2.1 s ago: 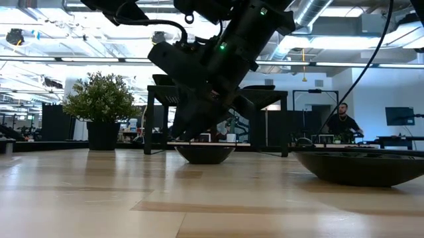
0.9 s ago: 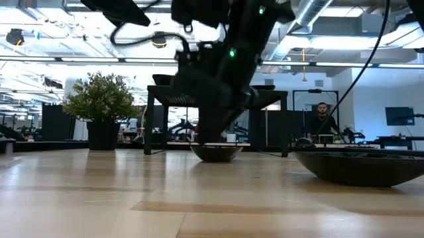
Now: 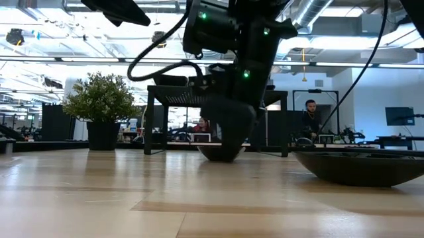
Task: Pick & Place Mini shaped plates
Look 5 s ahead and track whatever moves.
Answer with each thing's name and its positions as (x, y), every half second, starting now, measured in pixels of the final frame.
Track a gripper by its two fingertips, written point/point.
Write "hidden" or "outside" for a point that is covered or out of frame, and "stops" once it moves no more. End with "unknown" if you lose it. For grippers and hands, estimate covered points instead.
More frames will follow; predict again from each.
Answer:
small black shaped plate: (221, 153) (243, 97) (256, 47) (259, 73) (258, 88) stops
small black shaped plate: (362, 168) (362, 168) (362, 168) (362, 168) (362, 168) (362, 168) (362, 168) (362, 167) (346, 141) (310, 77) (277, 32)
robot's left gripper: (149, 23)/(149, 23) (149, 23)/(149, 23) (149, 23)/(149, 23) (150, 23)/(149, 22) (150, 22)/(150, 22) (150, 21)/(150, 21) (154, 15)/(154, 14) (157, 9)/(157, 9) stops
robot's right gripper: (224, 161)/(227, 158) (255, 87)/(255, 86) (266, 44)/(266, 44) (267, 68)/(266, 68) (266, 79)/(265, 78) (301, 62)/(299, 63) outside/(402, 129) (403, 155)/(385, 150) (413, 190)/(396, 181) (375, 111)/(374, 111) (288, 35)/(288, 35)

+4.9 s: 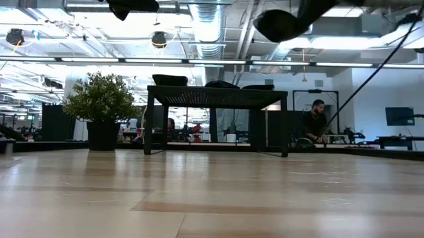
small black shaped plate: (280, 26) (264, 58) (262, 81) (259, 86) stops
robot's left gripper: (158, 8)/(157, 8) (158, 7)/(158, 7) (158, 7)/(158, 7) (158, 8)/(158, 7) (158, 7)/(158, 7) (159, 5)/(159, 5) (163, 9)/(163, 9) (164, 10)/(163, 9) (165, 7)/(165, 7) stops
robot's right gripper: (297, 34)/(296, 34) (272, 59)/(272, 59) (271, 82)/(271, 81) (281, 72)/(281, 70) (400, 46)/(399, 52) outside outside outside outside outside outside

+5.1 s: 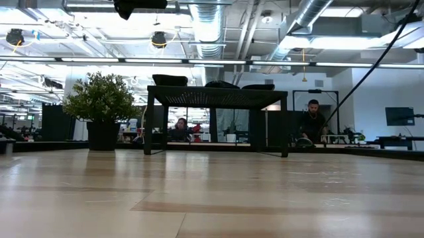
small black shaped plate: hidden hidden hidden hidden hidden hidden (282, 51) (273, 62) (263, 75) (261, 80) (259, 86)
robot's left gripper: (166, 5)/(166, 4) (166, 5)/(166, 5) (166, 5)/(166, 4) (167, 3)/(166, 3) (168, 1)/(168, 0) outside outside outside outside outside (175, 0)/outside
robot's right gripper: outside outside outside outside outside outside (299, 54)/(299, 54) (268, 54)/(268, 54) (266, 73)/(266, 73) (265, 73)/(265, 72) (296, 32)/(294, 33)

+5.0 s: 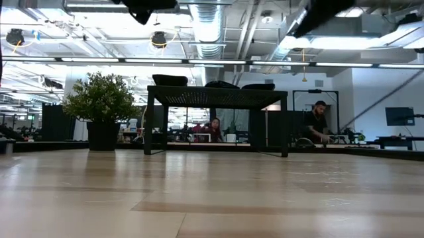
small black shaped plate: hidden hidden hidden (0, 152) (38, 133) (89, 128) (89, 131) (86, 130) (88, 121) (95, 120) (115, 131)
robot's left gripper: (175, 3)/(174, 2) (66, 94)/(58, 89) outside outside (39, 132)/(38, 132) (103, 124)/(103, 124) (98, 128)/(98, 128) (91, 124)/(91, 123) (99, 122)/(99, 121) (100, 121)/(100, 121) (129, 117)/(127, 112)
robot's right gripper: (296, 34)/(294, 35) (289, 63)/(288, 65) (282, 55)/(281, 57) (268, 65)/(269, 66) (230, 59)/(224, 64) (137, 87)/(133, 83) (116, 119)/(114, 114) (117, 119)/(113, 113) (108, 113)/(103, 106) (108, 110)/(108, 110) (112, 114)/(112, 114)

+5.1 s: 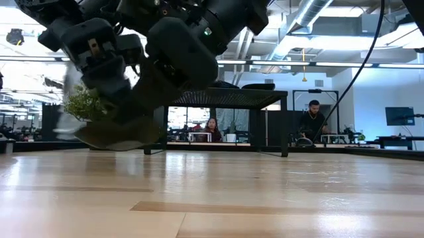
small black shaped plate: (118, 133) (237, 70) (246, 75) (255, 79) (260, 83) (259, 85) stops
robot's left gripper: (136, 114)/(134, 109) (150, 101)/(148, 97) (158, 93)/(156, 89) (160, 91)/(157, 87) (161, 89)/(158, 85) (151, 3)/outside (118, 13)/(116, 8) (118, 17)/(117, 12) (112, 34)/(110, 30) (113, 40)/(112, 37) (114, 40)/(112, 36)
robot's right gripper: (115, 117)/(115, 117) (218, 66)/(218, 66) (248, 37)/(248, 37) (250, 74)/(250, 74) (242, 70)/(246, 69) (251, 4)/(254, 4) (323, 41)/(325, 42) (337, 12)/(333, 16) (347, 32)/(342, 35) (344, 47)/(340, 49) (344, 47)/(339, 50)

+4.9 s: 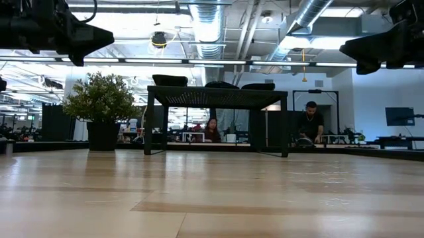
robot's left gripper: (114, 40)/(112, 37) (115, 53)/(114, 50) stops

